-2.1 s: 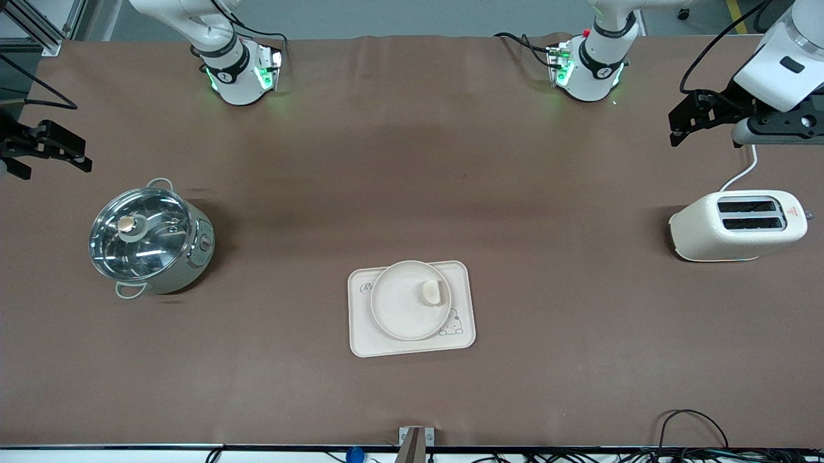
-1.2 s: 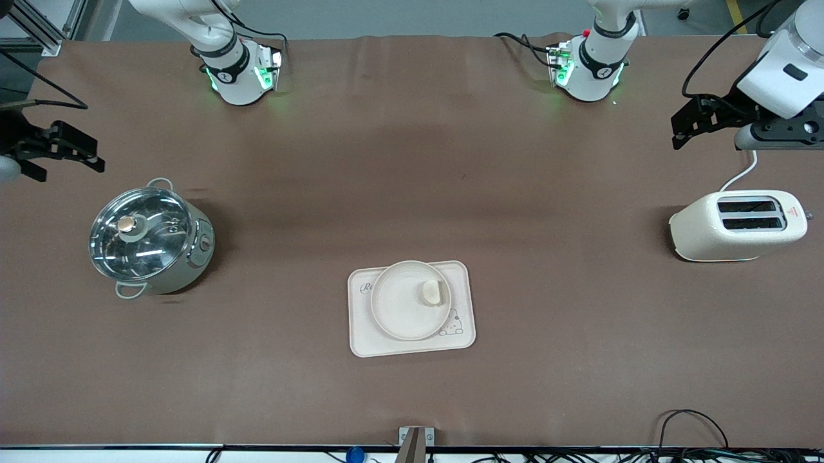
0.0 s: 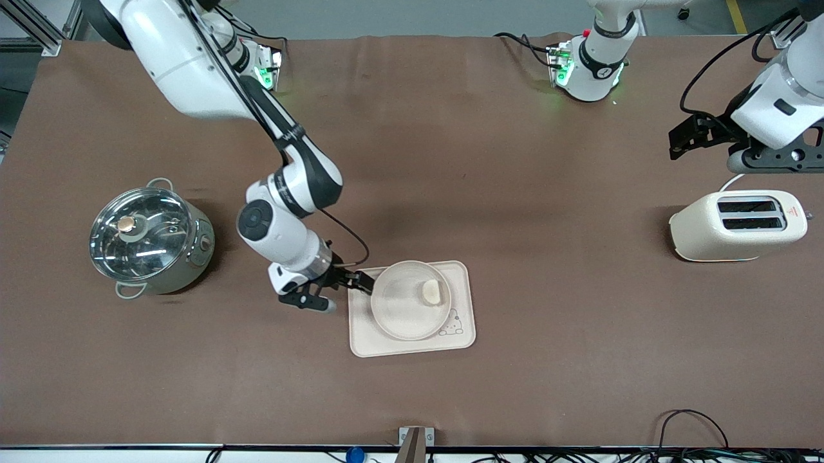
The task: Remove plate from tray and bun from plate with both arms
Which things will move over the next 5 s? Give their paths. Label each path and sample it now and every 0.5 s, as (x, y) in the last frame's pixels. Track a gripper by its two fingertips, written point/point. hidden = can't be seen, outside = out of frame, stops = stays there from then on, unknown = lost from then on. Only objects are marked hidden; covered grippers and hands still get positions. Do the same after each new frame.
round white plate: (411, 300) (411, 300) (409, 304) (408, 308) (410, 292) (414, 263) (412, 231) (409, 221) stops
small white bun: (431, 292) (431, 292) (417, 311) (401, 332) (402, 317) (407, 287) (407, 254) (406, 239) (406, 237) (406, 237) hidden
robot's left gripper: (673, 156)/(728, 155) (670, 167)/(722, 167) (669, 168)/(722, 167) (669, 168)/(722, 167) (667, 168)/(719, 168) (665, 168)/(716, 168) (659, 167)/(711, 167) (620, 173)/(670, 168) (535, 210)/(577, 199) (460, 229)/(494, 209) (416, 242)/(440, 217)
robot's right gripper: (337, 287)/(369, 291) (359, 299)/(380, 302) (368, 306)/(369, 306) (368, 307)/(369, 307) (367, 299)/(368, 299) (372, 267)/(373, 267) (374, 230)/(375, 230) (369, 222)/(373, 221) (336, 223)/(365, 220) (207, 211)/(248, 213) (66, 204)/(111, 208)

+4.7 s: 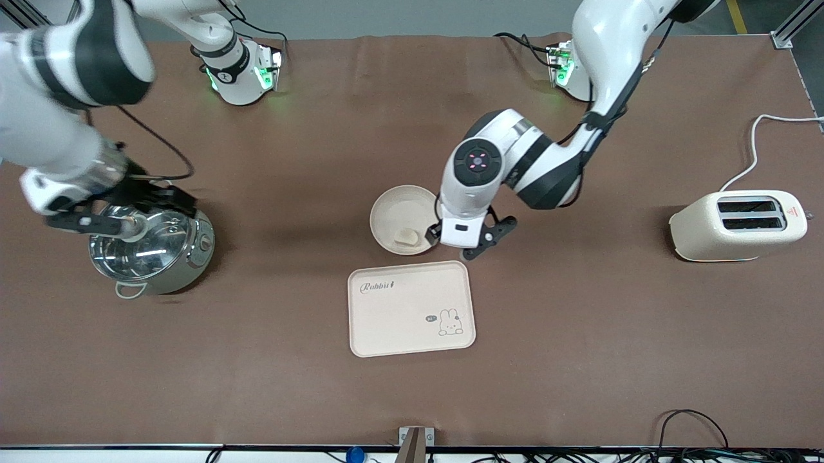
small white bun: (406, 237) hidden hidden hidden hidden hidden hidden hidden hidden (590, 277) (590, 277)
robot's left gripper: (437, 238)/(467, 216) (409, 240)/(430, 214) (404, 242)/(417, 215) (400, 246)/(411, 220) (407, 244)/(412, 233) (493, 262)/(497, 251) (580, 278)/(583, 268) (592, 285)/(595, 273) (588, 299)/(598, 268) (612, 284)/(637, 252) (659, 225)/(703, 200)
robot's right gripper: (149, 209)/(191, 214) (27, 197)/(77, 201) (37, 198)/(89, 200) (24, 181)/(79, 184) (19, 176)/(75, 179) (27, 177)/(84, 179) stops

